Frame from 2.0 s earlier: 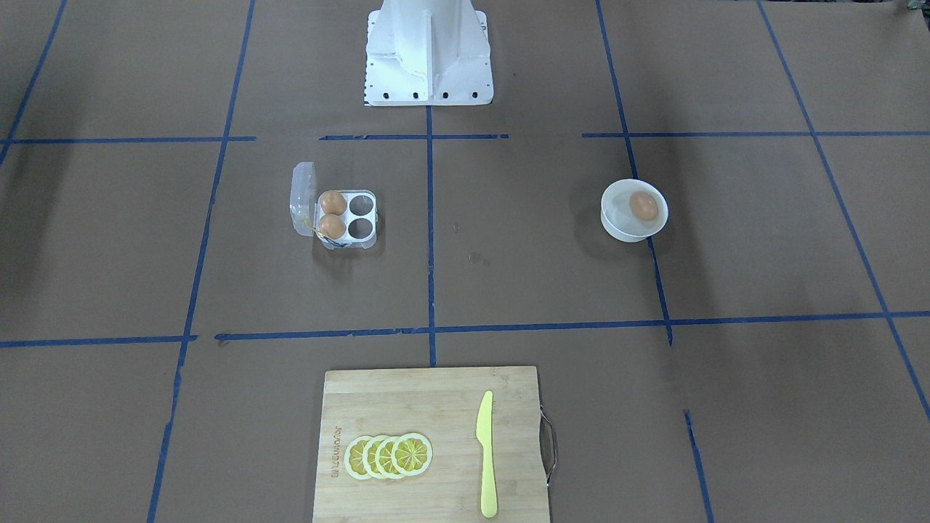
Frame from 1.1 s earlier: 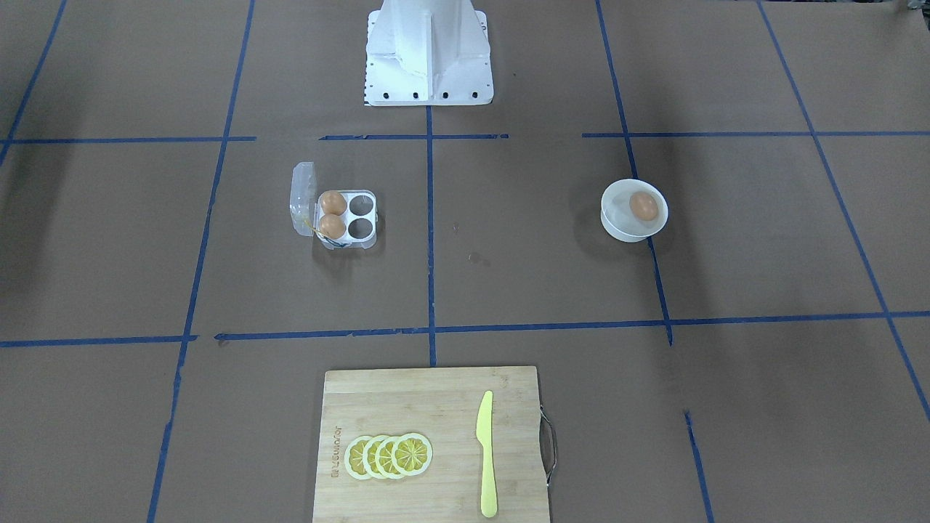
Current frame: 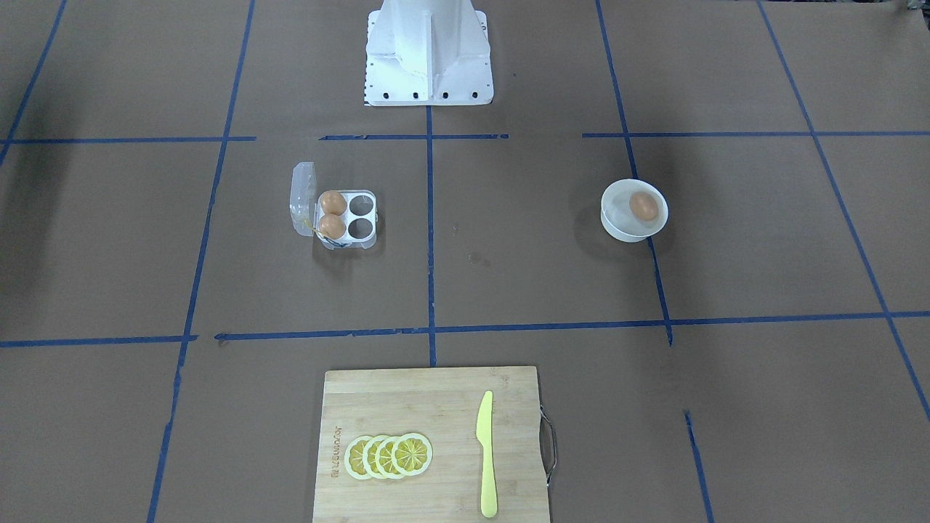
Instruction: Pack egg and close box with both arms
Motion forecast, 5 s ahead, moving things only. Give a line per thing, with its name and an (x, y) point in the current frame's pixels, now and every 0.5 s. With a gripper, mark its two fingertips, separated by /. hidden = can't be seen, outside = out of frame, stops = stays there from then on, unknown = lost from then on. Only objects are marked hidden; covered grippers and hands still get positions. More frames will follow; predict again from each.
robot's left gripper: outside outside outside/(887, 208) (846, 236)/(791, 218) (737, 225)/(697, 214) (689, 218)/(652, 213) (666, 210)/(632, 207) (661, 207)/(627, 206) (656, 205)/(623, 203) stops

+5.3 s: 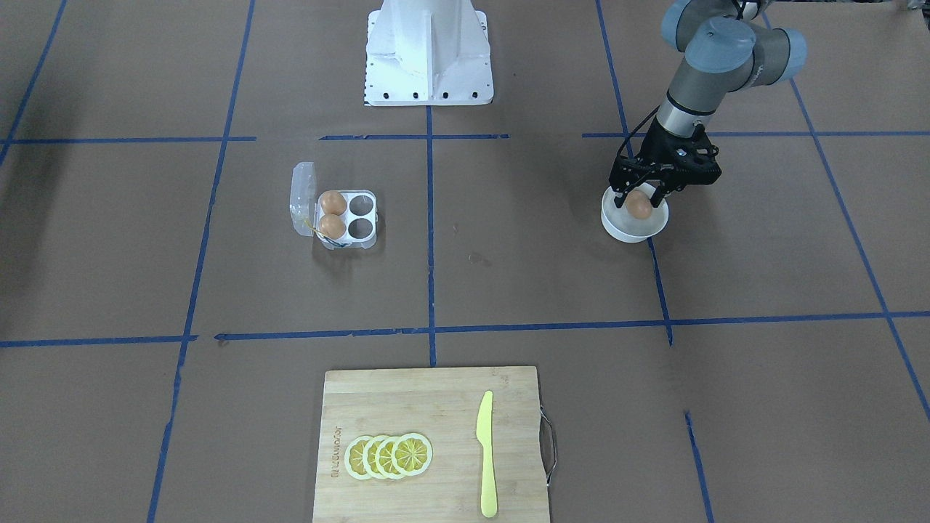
brown egg: (638, 205) (633, 204) (628, 203) (622, 201) (620, 200) (620, 200) (609, 202) (580, 207) (543, 210) (461, 206) (390, 203)
robot's left gripper: (646, 205)/(613, 205) (642, 208)/(610, 208) (642, 211)/(613, 211) (637, 207)/(607, 207) (632, 205)/(603, 204) (628, 205)/(605, 204) (631, 206)/(607, 204) (609, 208)/(583, 203) (526, 218)/(499, 211) (447, 208)/(420, 195) (404, 215)/(377, 202)

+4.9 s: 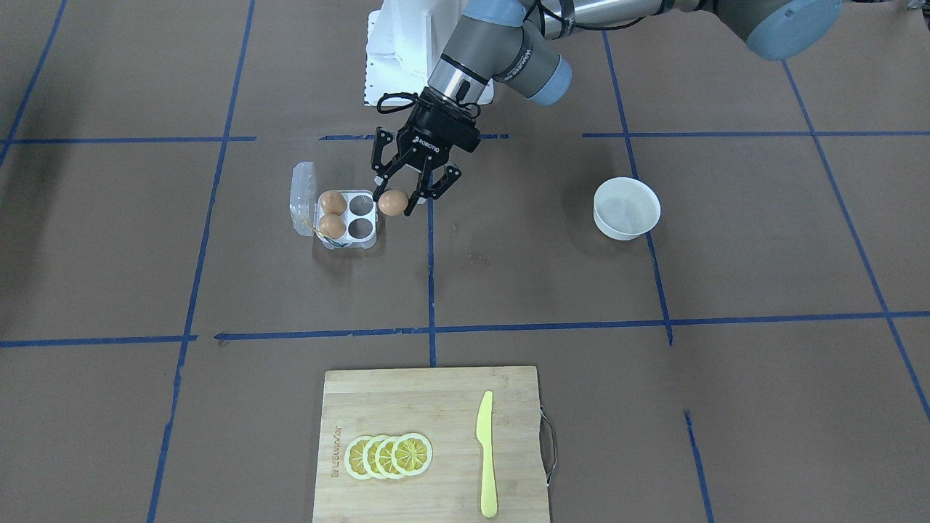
brown egg: (392, 203) (380, 203) (368, 203) (360, 202) stops
robot's left gripper: (406, 213)/(379, 200) (389, 220)/(363, 206) (381, 215)/(355, 201) (367, 212)/(342, 197) (365, 208)/(340, 193) (366, 208)/(342, 194) (364, 206)/(341, 191) (363, 205)/(340, 190) (366, 205)/(337, 187) (368, 203)/(332, 180) (364, 184)/(321, 151)

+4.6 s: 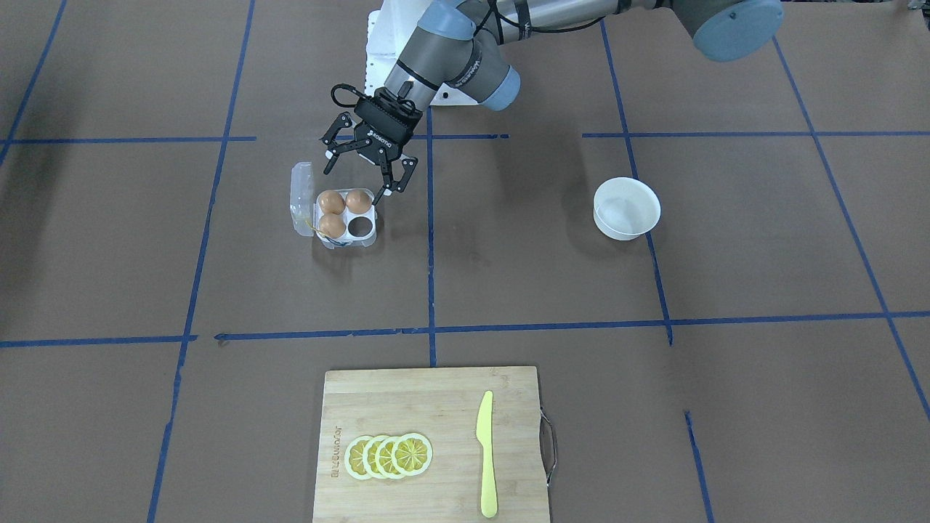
robot's left gripper: (370, 198)/(326, 168) (375, 185)/(332, 150) (441, 199)/(395, 169) (574, 237)/(516, 217) (754, 258)/(688, 241) outside/(928, 229) outside outside stops
robot's right gripper: outside outside outside outside outside (32, 185)/outside (137, 175)/(81, 186) (225, 175)/(173, 182) (309, 191)/(259, 194) (360, 183)/(308, 186) (306, 188)/(246, 192)

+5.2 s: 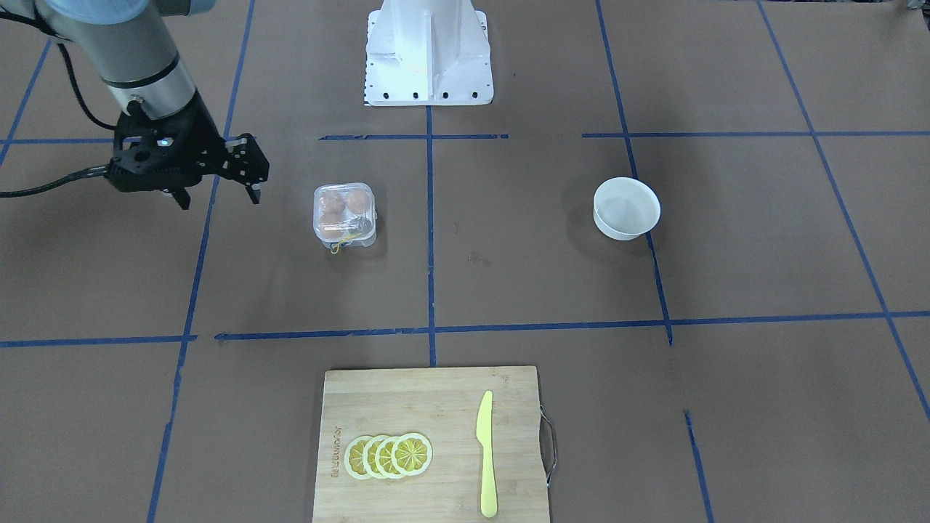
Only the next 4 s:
robot's right gripper: (259, 197)/(195, 203) (57, 207)/outside outside outside outside outside outside stops

